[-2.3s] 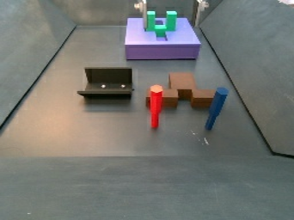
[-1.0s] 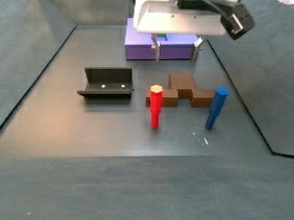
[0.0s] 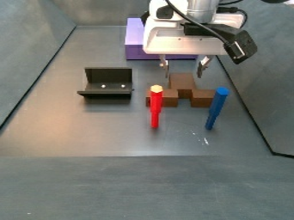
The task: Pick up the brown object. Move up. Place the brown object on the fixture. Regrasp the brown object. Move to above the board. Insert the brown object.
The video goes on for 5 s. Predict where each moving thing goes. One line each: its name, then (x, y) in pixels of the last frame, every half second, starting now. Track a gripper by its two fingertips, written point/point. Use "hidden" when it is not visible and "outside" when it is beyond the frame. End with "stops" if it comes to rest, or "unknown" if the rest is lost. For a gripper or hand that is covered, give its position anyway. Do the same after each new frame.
brown T-shaped block: (184, 92) (184, 92) (184, 92) (186, 92) (188, 94) (189, 93) (190, 83) (179, 73) (160, 66) (142, 63) (125, 59)
gripper: (165, 75)/(196, 76) (165, 78)/(196, 79) (171, 82)/(190, 83) (175, 83)/(188, 83) (176, 84)/(189, 84) (177, 84)/(190, 85) (180, 69)/(194, 70) (167, 62)/(182, 63) (151, 54)/(166, 55) (134, 49)/(149, 50) (118, 42)/(133, 44)

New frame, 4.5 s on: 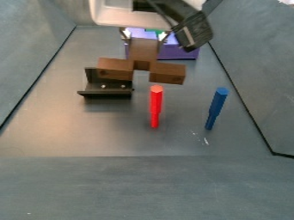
brown T-shaped block: (142, 63) (125, 59) (112, 56) (106, 57) (105, 62) (105, 68) (104, 74) stops
gripper: (134, 49)/(149, 50) (118, 42)/(133, 44) (104, 33)/(120, 35) (99, 39)/(114, 39) (100, 44)/(115, 45) (100, 52)/(115, 54) (100, 54)/(114, 56) (101, 57)/(115, 58) (101, 57)/(115, 59) (96, 53)/(111, 54) (87, 52)/(120, 55)

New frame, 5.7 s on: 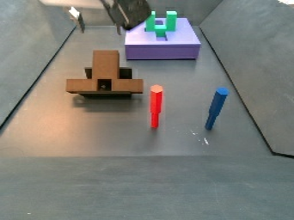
gripper: (81, 29)/(117, 32) (75, 29)/(111, 32) (73, 30)/(109, 33) (75, 30)/(112, 33) (83, 44)/(119, 45) (85, 49)/(121, 49) (89, 50)/(124, 50) (86, 53)/(120, 53) (88, 59)/(121, 59) (88, 62)/(121, 61) (89, 64)/(122, 64)

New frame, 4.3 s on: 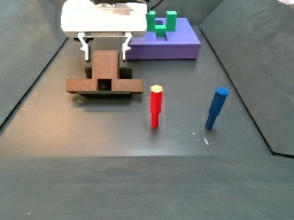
brown T-shaped block: (105, 76) (105, 76) (105, 76) (105, 76) (106, 76) (105, 75) (100, 57) hidden hidden hidden hidden
gripper: (88, 61)/(122, 61) (88, 63)/(122, 63) (90, 65)/(123, 65) (99, 64)/(114, 64) (99, 65)/(114, 64) (99, 63)/(114, 63) (94, 55)/(110, 55) outside outside outside outside

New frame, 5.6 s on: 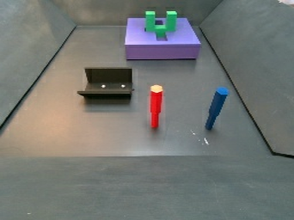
brown T-shaped block: hidden hidden hidden (174, 0) (166, 3) (162, 7) (161, 10) (162, 12) (164, 15) (161, 15) (158, 16)
gripper: outside outside outside outside outside outside outside outside outside outside/(159, 0) outside/(156, 1)

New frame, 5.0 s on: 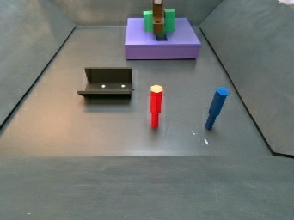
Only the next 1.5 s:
brown T-shaped block: (158, 16) (162, 19) (162, 21) (161, 22)
gripper: outside/(156, 1) (160, 1)/(160, 5) (160, 3)/(161, 7) (159, 4)/(159, 8)

